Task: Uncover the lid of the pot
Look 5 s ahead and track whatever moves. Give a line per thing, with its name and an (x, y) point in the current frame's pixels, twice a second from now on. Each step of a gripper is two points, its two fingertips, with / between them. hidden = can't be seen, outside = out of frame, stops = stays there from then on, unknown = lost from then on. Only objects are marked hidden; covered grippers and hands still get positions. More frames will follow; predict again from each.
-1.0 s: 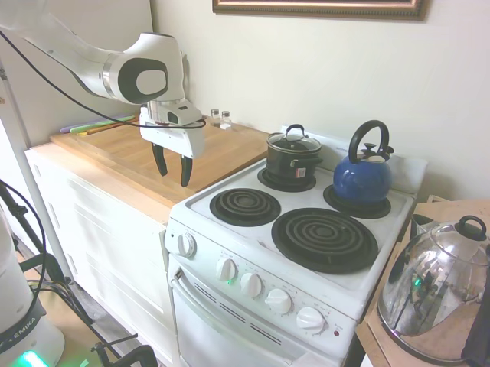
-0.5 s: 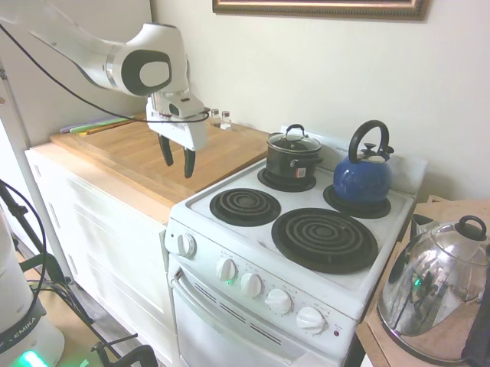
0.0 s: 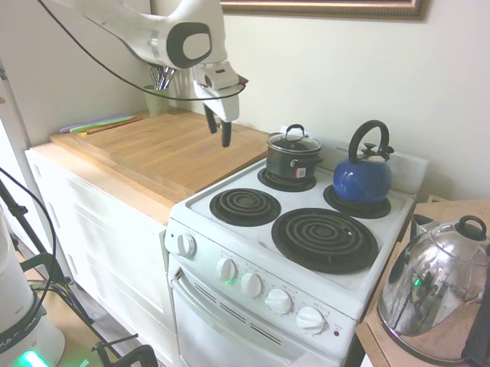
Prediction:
glass pot lid with black handle: (294, 141) (294, 141) (294, 141) (294, 141) (294, 141) (295, 140) (276, 130) (251, 117) (227, 104) (210, 126) (192, 149)
gripper: (228, 144)/(216, 132) (268, 131)/(261, 119) (289, 132)/(285, 119) (297, 131)/(293, 121) (295, 132)/(294, 128) (295, 130)/(295, 129) (302, 129)/(302, 129) (300, 108)/(300, 107) (232, 92)/(232, 92) (185, 147)/(185, 147) (179, 153)/(179, 153)

